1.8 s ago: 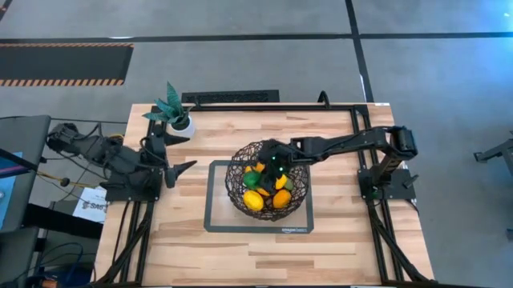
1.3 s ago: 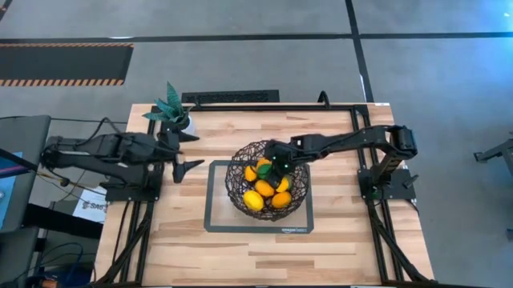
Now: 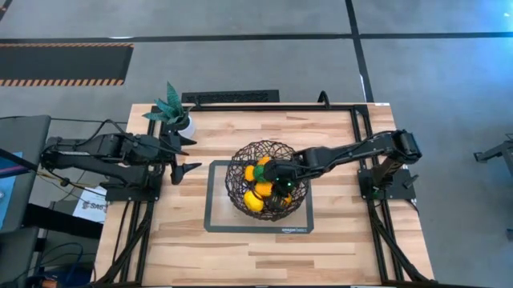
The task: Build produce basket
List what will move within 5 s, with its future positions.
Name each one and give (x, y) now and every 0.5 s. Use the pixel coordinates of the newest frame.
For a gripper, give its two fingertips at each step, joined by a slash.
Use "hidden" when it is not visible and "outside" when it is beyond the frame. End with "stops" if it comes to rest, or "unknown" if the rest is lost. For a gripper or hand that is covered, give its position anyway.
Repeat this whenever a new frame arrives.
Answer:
robot's left gripper: (197, 143)/(202, 163) (193, 144)/(198, 164) (198, 153)/(201, 171) (202, 159)/(205, 176) (203, 149)/(208, 166) (203, 147)/(208, 164) (204, 149)/(208, 166) (202, 149)/(208, 163) (207, 161)/(207, 177) (206, 162)/(208, 175) (207, 174)/(207, 175)
robot's right gripper: (270, 194)/(271, 193) (290, 151)/(291, 151) (316, 147)/(316, 147) (312, 166)/(312, 166) (313, 162)/(313, 162) (325, 161)/(325, 161) stops

